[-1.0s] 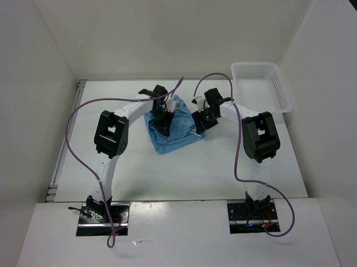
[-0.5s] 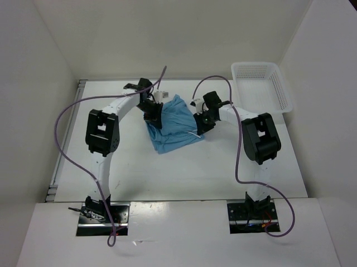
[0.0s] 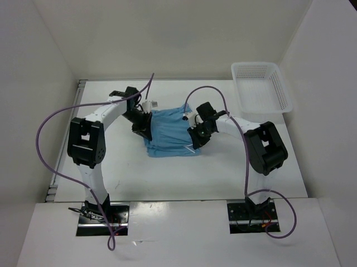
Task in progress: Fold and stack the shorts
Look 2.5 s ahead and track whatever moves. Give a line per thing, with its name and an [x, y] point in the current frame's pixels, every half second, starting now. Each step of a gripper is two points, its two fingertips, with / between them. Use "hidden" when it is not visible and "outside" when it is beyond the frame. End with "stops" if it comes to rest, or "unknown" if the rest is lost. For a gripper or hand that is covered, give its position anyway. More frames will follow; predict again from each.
robot's left gripper: [151, 140]/[151, 140] [142, 148]/[142, 148] [135, 145]/[141, 145] [95, 129]/[105, 126] [87, 137]/[101, 132] [86, 137]/[100, 132]
robot's right gripper: [195, 148]/[196, 147] [197, 151]/[205, 142] [194, 124]/[205, 115] [224, 95]/[241, 88] [240, 106]/[259, 100] [239, 115]/[258, 109]

